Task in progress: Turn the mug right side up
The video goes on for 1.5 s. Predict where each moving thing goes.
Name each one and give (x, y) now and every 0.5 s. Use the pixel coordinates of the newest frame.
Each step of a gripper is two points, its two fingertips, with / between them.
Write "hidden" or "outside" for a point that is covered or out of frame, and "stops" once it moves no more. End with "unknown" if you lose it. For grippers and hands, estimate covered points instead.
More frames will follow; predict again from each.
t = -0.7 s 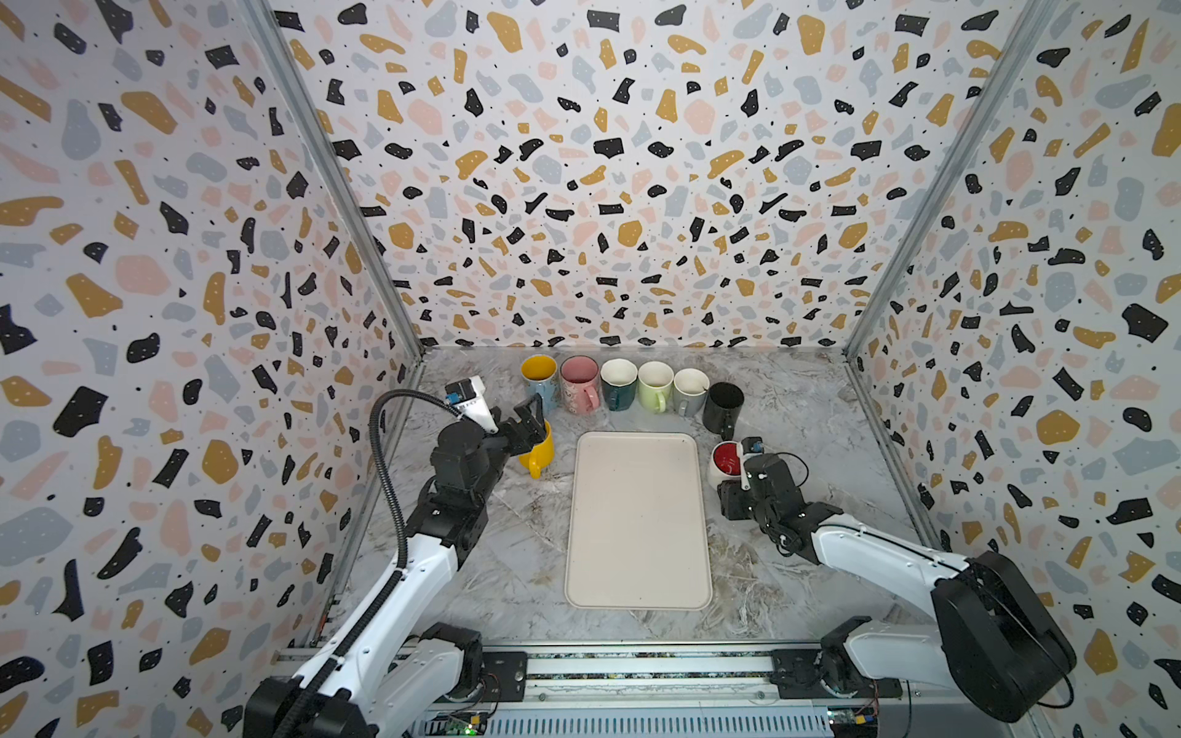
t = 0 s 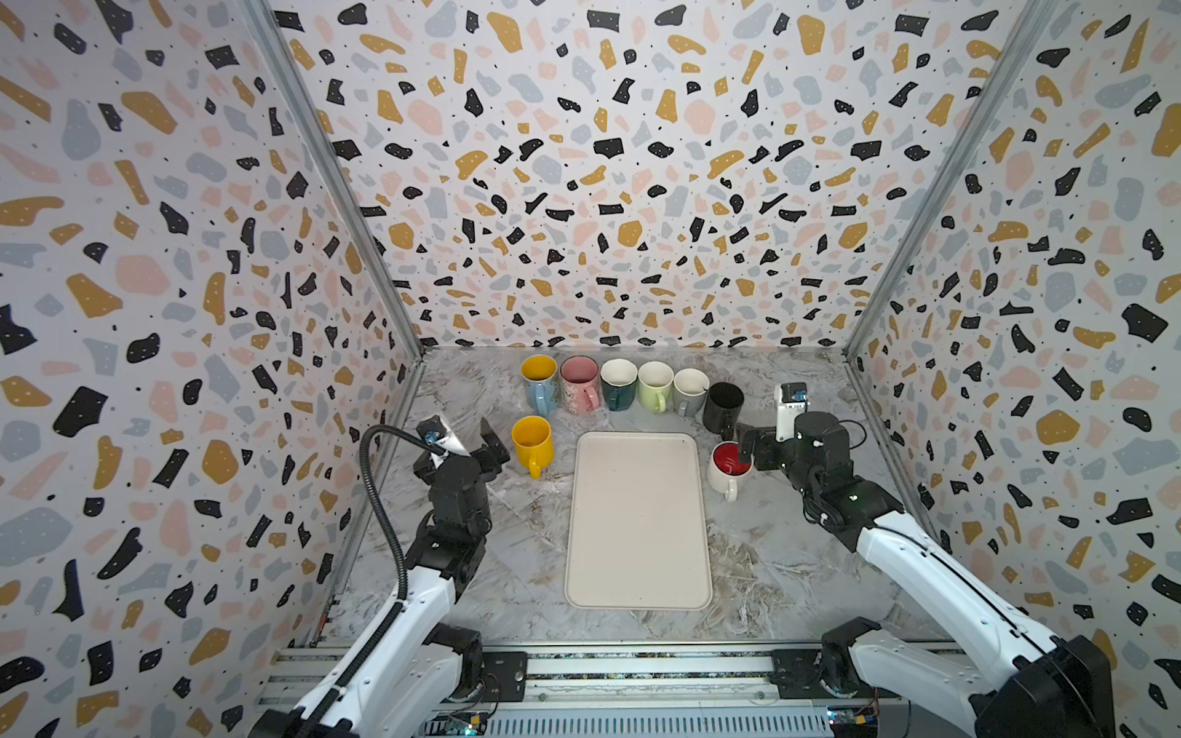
robot's left gripper: (438, 440)/(483, 420) (421, 470)/(467, 449) (439, 475)/(483, 462) (441, 463)/(488, 451)
robot's right gripper: (739, 426)/(787, 424) (786, 441)/(835, 447) (781, 469)/(828, 473) (775, 450)/(821, 451)

